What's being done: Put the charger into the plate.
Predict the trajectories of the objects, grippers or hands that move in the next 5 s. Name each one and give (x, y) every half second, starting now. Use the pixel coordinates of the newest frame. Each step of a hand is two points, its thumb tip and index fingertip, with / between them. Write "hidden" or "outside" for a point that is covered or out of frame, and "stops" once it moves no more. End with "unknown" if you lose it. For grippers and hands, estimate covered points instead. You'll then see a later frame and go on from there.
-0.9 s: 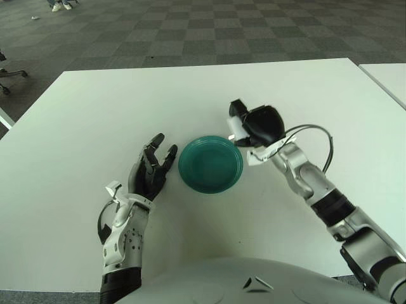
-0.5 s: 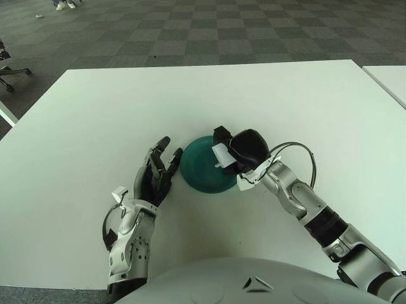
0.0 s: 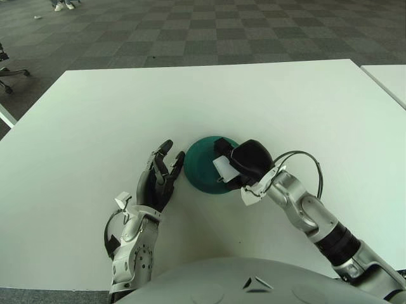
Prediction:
white charger: (227, 168) (221, 177) (225, 170) (227, 166) (230, 165) stops
teal plate: (215, 165) (220, 165) (222, 165) (224, 165) (226, 165) stops
left robot hand: (183, 152)/(171, 141) (188, 154)/(177, 143) (191, 153)/(180, 142) (193, 153)/(182, 142) (194, 152)/(184, 141) (196, 152)/(186, 141) (197, 151)/(187, 141) (195, 151)/(184, 141) (193, 151)/(182, 141) (192, 151)/(180, 141) (190, 151)/(178, 141)
right robot hand: (226, 186)/(219, 153) (221, 196)/(211, 161) (229, 185)/(211, 152) (231, 173)/(212, 136) (229, 161)/(214, 116) (227, 149)/(216, 96) (249, 129)/(251, 89) (285, 174)/(296, 130) (286, 173)/(296, 129) (286, 173)/(296, 129) (284, 171)/(293, 127)

